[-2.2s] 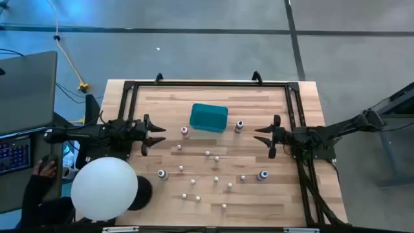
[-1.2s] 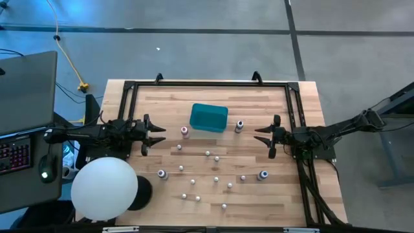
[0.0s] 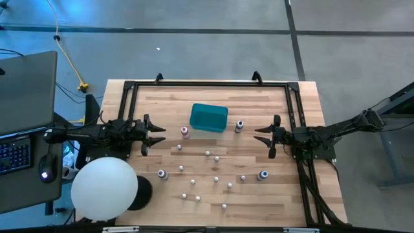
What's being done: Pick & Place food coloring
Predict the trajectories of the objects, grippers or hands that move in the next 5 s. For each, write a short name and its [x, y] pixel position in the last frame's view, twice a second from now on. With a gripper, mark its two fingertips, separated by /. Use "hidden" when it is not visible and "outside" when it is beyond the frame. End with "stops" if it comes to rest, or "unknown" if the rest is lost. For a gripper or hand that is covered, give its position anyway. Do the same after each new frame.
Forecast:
robot's left gripper: [166, 131]/[166, 138] [166, 131]/[166, 138] [166, 131]/[166, 138] [166, 131]/[166, 138] [166, 131]/[166, 138] [166, 130]/[166, 138] [163, 121]/[164, 128] [160, 115]/[161, 122] stops
robot's right gripper: [254, 136]/[255, 131] [254, 136]/[255, 131] [254, 136]/[255, 131] [254, 136]/[255, 131] [254, 135]/[255, 129] [254, 133]/[256, 127] [254, 137]/[254, 131] [253, 124]/[254, 118] [242, 122]/[243, 117] [233, 123]/[235, 119] [235, 121]/[235, 120]

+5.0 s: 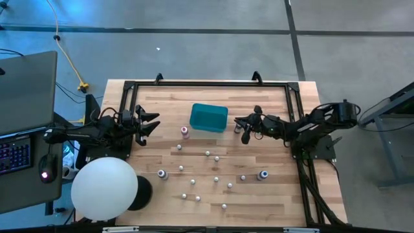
large dark food coloring bottle: [239, 127] [233, 123] hidden hidden hidden hidden [219, 110] stops
large pink food coloring bottle: [185, 133] [185, 133] [185, 133] [185, 133] [185, 133] [185, 133] [185, 133] [187, 131] [192, 125] [197, 120] [203, 115]
robot's left gripper: [159, 115]/[160, 122] [159, 115]/[160, 122] [159, 114]/[160, 121] [160, 115]/[160, 122] [160, 115]/[161, 122] [166, 117]/[168, 124] [179, 122]/[181, 128] [190, 125]/[193, 131] [190, 125]/[190, 125] [203, 111]/[204, 112] [209, 99]/[209, 100]
robot's right gripper: [235, 121]/[235, 120] [229, 115]/[229, 114] [210, 103]/[211, 102] [211, 103]/[213, 102] [206, 107]/[209, 101] [206, 126]/[206, 119] [227, 123]/[227, 117] [229, 126]/[229, 120] stops

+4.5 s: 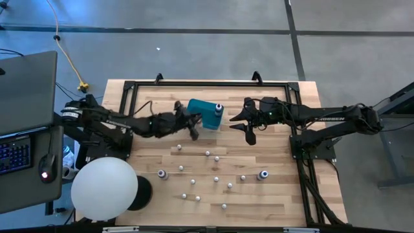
large pink food coloring bottle: [197, 120] [203, 115] [209, 110] stops
large blue food coloring bottle: [262, 175] [262, 175] [262, 175] [262, 175] [262, 175] [262, 175] [262, 176] [262, 176] [261, 175] [259, 174] [254, 172]
robot's left gripper: [203, 111]/[204, 112] [209, 99]/[209, 100] [215, 98]/[217, 99] [220, 91]/[222, 93] [209, 98]/[210, 101] [203, 120]/[203, 120] stops
robot's right gripper: [229, 126]/[230, 121] [230, 126]/[230, 121] [230, 127]/[230, 121] [230, 128]/[230, 123] [240, 152]/[238, 147] [261, 172]/[260, 167] [266, 177]/[265, 172] [266, 177]/[265, 172] [263, 173]/[263, 170] [261, 173]/[261, 170] [258, 171]/[257, 170]

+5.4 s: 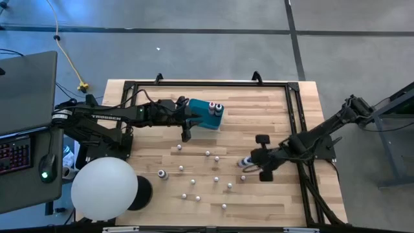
large blue food coloring bottle: [245, 162] [223, 118] [221, 116] [219, 114] [217, 113] stops
robot's left gripper: [202, 116]/[203, 120] [203, 113]/[204, 117] [203, 110]/[204, 115] [201, 112]/[202, 117] [200, 113]/[201, 117] [187, 122]/[187, 126] [177, 160]/[175, 164] [167, 168]/[166, 172] [162, 169]/[161, 173] stops
robot's right gripper: [248, 159]/[248, 158] [229, 119]/[229, 117] [224, 114]/[224, 113] [221, 114]/[221, 111] [223, 112]/[224, 108] [225, 113]/[226, 109] [223, 123]/[224, 118] [221, 126]/[222, 122] stops

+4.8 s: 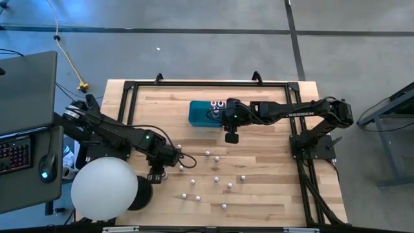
large purple food coloring bottle: [163, 175] [163, 173] hidden hidden hidden hidden hidden [197, 107] stops
small white-capped food coloring bottle: [181, 168] [181, 168] [186, 169] [191, 170] [196, 170] stops
small white-capped food coloring bottle: [217, 159] [217, 159] [217, 159] [217, 159] [217, 159] [217, 159] [217, 159] [217, 159] [217, 159] [216, 156] [218, 118]
robot's left gripper: [162, 170]/[161, 175] [164, 167]/[164, 168] [180, 137]/[179, 138] [198, 108]/[198, 109] [201, 105]/[201, 109] [202, 95]/[202, 100] [194, 104]/[193, 108] [195, 113]/[195, 118] stops
robot's right gripper: [219, 125]/[220, 121] [219, 125]/[220, 121] [224, 127]/[224, 123] [238, 132]/[238, 127] [237, 134]/[237, 129] [237, 134]/[237, 129] [227, 148]/[226, 143] [223, 159]/[221, 155] [214, 160]/[213, 156] [213, 158]/[213, 155] [213, 119]/[214, 116]

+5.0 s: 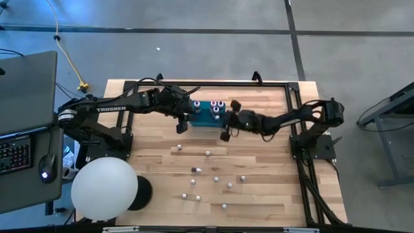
small white-capped food coloring bottle: [208, 153] [208, 153] [208, 153] [215, 155] [226, 158] [240, 161] [242, 161] [242, 161] [239, 157] [225, 138] [212, 120]
robot's right gripper: [213, 119]/[214, 116] [216, 119]/[217, 115] [215, 119]/[216, 115] [212, 149]/[211, 145] [201, 156]/[201, 152] [204, 154]/[204, 150] [239, 152]/[238, 148] [242, 163]/[242, 159] [243, 159]/[242, 156] [222, 128]/[222, 125] [213, 118]/[213, 116]

